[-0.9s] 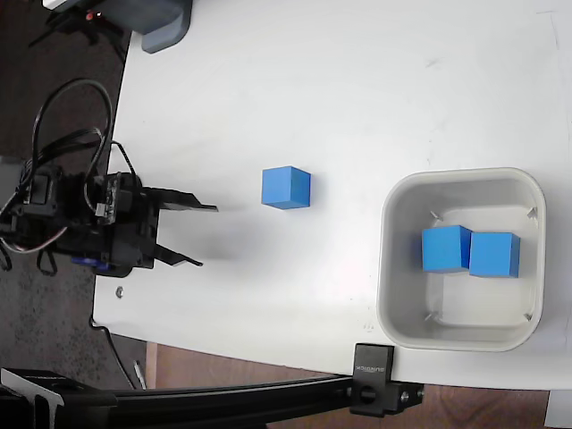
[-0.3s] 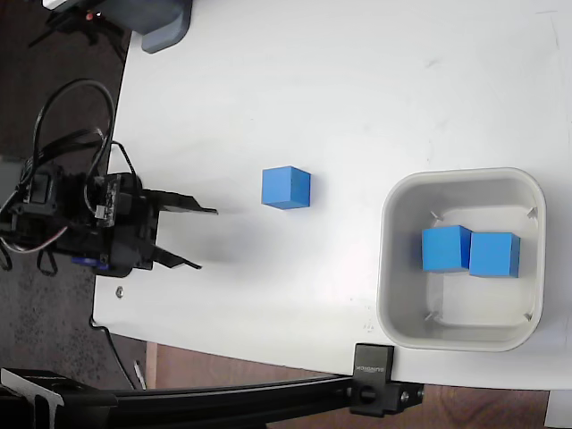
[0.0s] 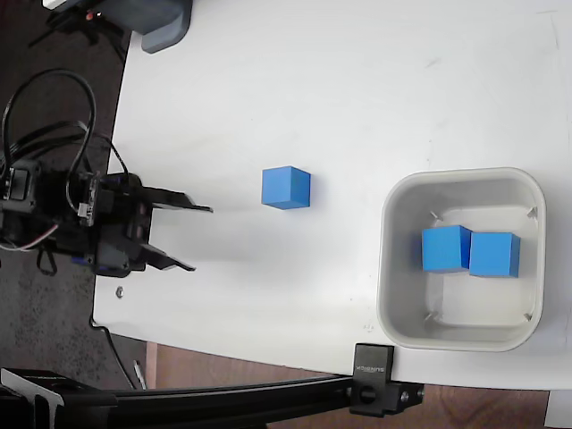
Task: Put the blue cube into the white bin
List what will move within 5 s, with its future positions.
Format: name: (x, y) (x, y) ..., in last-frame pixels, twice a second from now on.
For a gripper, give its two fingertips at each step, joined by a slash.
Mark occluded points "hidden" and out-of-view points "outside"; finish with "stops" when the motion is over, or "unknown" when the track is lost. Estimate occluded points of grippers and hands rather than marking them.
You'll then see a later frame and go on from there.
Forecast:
blue cube: (286, 188) (286, 188) (286, 188) (286, 188) (286, 188) (286, 188) (286, 188) (287, 184) (286, 175) (367, 219) (454, 290)
blue cube: (446, 248) (446, 248) (446, 248) (446, 248) (446, 248) (446, 248) (446, 248) (446, 248) (446, 248) (446, 248) (448, 231)
black robot gripper: (213, 209)/(195, 269) (264, 161)/(253, 222) (282, 155)/(271, 214) (282, 147)/(273, 206) (286, 152)/(277, 210) (290, 156)/(281, 214) (293, 161)/(284, 217) (296, 164)/(296, 205) (295, 156)/(292, 196) (378, 194)/(377, 251) (366, 226)/(352, 309)

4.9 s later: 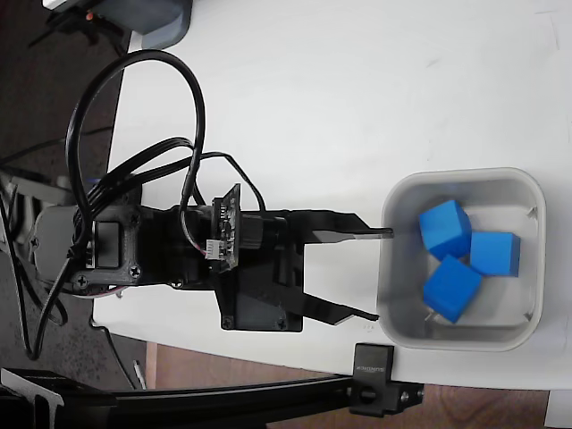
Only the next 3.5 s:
blue cube: (451, 288) (466, 301) stops
blue cube: (494, 255) (508, 232) stops
black robot gripper: (392, 232)/(378, 318) (260, 203)/(248, 273) (212, 210)/(198, 267) (215, 206)/(201, 263) stops

